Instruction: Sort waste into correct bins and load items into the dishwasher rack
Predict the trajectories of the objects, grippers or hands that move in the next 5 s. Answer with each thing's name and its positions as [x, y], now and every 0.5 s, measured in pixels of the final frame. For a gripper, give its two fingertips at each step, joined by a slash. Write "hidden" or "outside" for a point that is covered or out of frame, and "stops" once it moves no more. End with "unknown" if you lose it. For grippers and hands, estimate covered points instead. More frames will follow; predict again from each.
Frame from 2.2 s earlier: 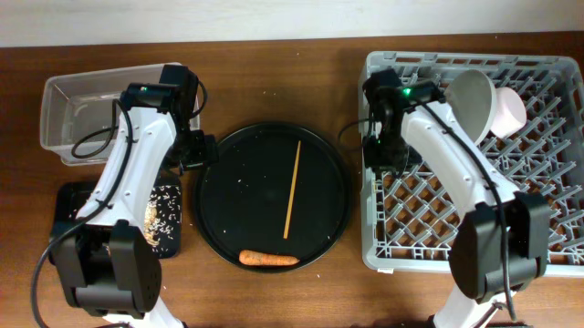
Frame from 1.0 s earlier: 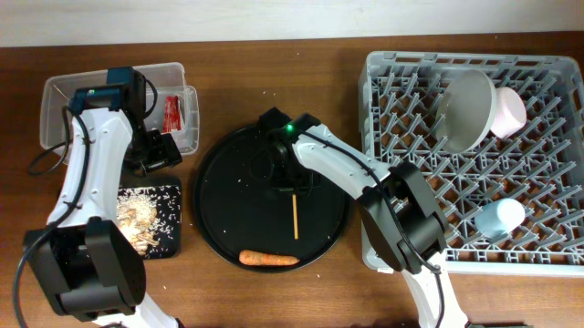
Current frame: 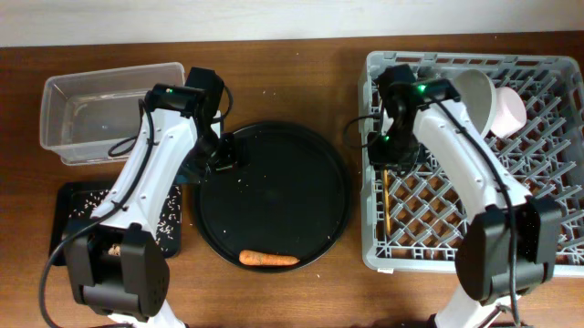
orange carrot: [268, 259] [274, 246] [278, 226] [228, 218] [166, 218] [125, 221] [117, 228] stops
round black tray: [272, 196] [275, 187] [282, 172] [285, 167] [285, 167] [285, 167] [285, 167] [285, 167] [280, 173] [274, 179] [274, 179]
robot's left gripper: [201, 181]/[246, 170] [244, 264]/[280, 238] [262, 226]/[286, 205] [263, 214]/[273, 206] [203, 201]/[211, 194] [99, 234]/[102, 225] [99, 224]/[112, 202] [237, 186]/[239, 186] [230, 226]/[230, 226] [221, 211]/[232, 211] [166, 176]/[201, 172]
robot's right gripper: [378, 169]/[391, 169] [447, 148]/[474, 157] [447, 149]/[473, 157] [447, 149]/[473, 157] [447, 149]/[473, 157] [447, 149]/[473, 157] [447, 149]/[473, 157] [447, 149]/[473, 157] [447, 149]/[473, 157] [445, 148]/[473, 157] [407, 155]/[437, 156]

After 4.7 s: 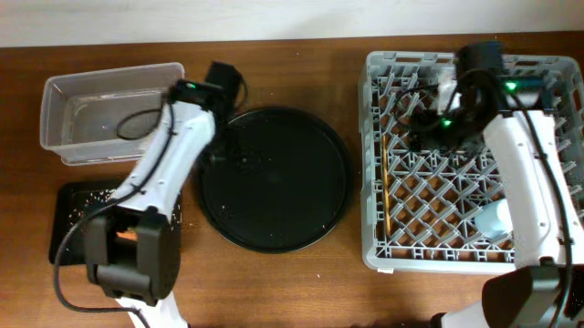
robot's left gripper: [200, 161]/[231, 160] [159, 185]/[195, 178] [135, 209]/[187, 196] [135, 210]/[187, 197] [136, 210]/[187, 197] [136, 210]/[187, 197] [136, 213]/[188, 201] [151, 202]/[202, 204] [157, 206]/[207, 209] stops
robot's right gripper: [408, 144]/[444, 147] [412, 164]/[445, 163] [415, 194]/[466, 191] [420, 204]/[473, 199] [410, 197]/[459, 190] [407, 202]/[455, 195] stops

